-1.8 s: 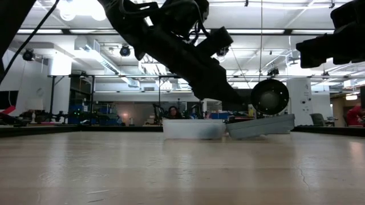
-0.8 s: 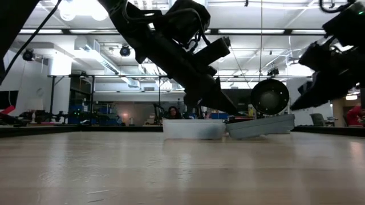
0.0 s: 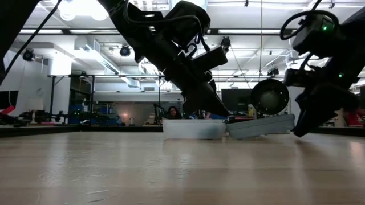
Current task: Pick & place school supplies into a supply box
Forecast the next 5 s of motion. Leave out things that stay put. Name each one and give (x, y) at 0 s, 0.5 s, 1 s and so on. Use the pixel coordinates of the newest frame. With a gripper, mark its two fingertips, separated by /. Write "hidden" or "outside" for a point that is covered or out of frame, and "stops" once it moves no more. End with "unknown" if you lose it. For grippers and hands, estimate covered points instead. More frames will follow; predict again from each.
translucent plastic supply box with hinged lid: (228, 128) (228, 128) (228, 127) (227, 127) (223, 123) (219, 116) (214, 112) (211, 111) (209, 110) (208, 110) (205, 109)
robot's left gripper: (229, 114)/(229, 114) (225, 115)/(225, 115) (220, 117)/(220, 117) (219, 119)/(219, 119) (220, 120)/(220, 120) (220, 120)/(220, 120) (220, 120)/(220, 120) (220, 120)/(220, 120) (220, 120)/(220, 120) stops
robot's right gripper: (297, 136)/(296, 135) (291, 139)/(290, 139) (290, 139)/(289, 138) (283, 135)/(283, 134) (274, 128)/(274, 127) (263, 117)/(262, 117) (249, 99)/(249, 100) (244, 90)/(244, 91) (241, 86)/(242, 86) (240, 82)/(240, 82) (233, 95)/(233, 95)

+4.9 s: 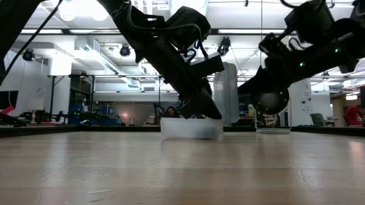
translucent plastic supply box with hinged lid: (206, 109) (204, 109) (203, 108) (202, 108) (194, 115) (187, 122) stops
robot's left gripper: (222, 118)/(222, 118) (219, 112)/(219, 112) (207, 102)/(207, 102) (187, 73)/(187, 73) (170, 57)/(170, 57) (167, 57)/(167, 57) (183, 44)/(183, 44) (174, 56)/(174, 56) (167, 69)/(167, 69) (143, 47)/(143, 47) (121, 40)/(121, 40)
robot's right gripper: (234, 92)/(235, 92) (231, 97)/(231, 97) (230, 94)/(230, 94) (227, 87)/(228, 88) (220, 80)/(220, 81) (210, 81)/(210, 82) (215, 81)/(214, 81) (215, 75)/(214, 75) (231, 59)/(230, 60) (253, 44)/(251, 46) (268, 34)/(266, 36)

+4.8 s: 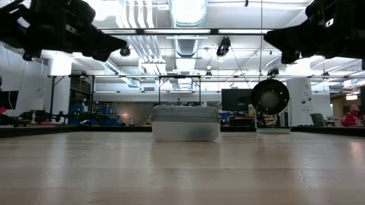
robot's left gripper: (128, 43)/(128, 43) (117, 44)/(117, 44) (112, 50)/(112, 50) (104, 55)/(104, 55) (100, 66)/(100, 66) (101, 78)/(101, 78) (100, 91)/(100, 91) (98, 101)/(98, 101) stops
robot's right gripper: (263, 38)/(261, 40) (272, 39)/(270, 41) (278, 54)/(276, 54) (273, 66)/(272, 66) stops

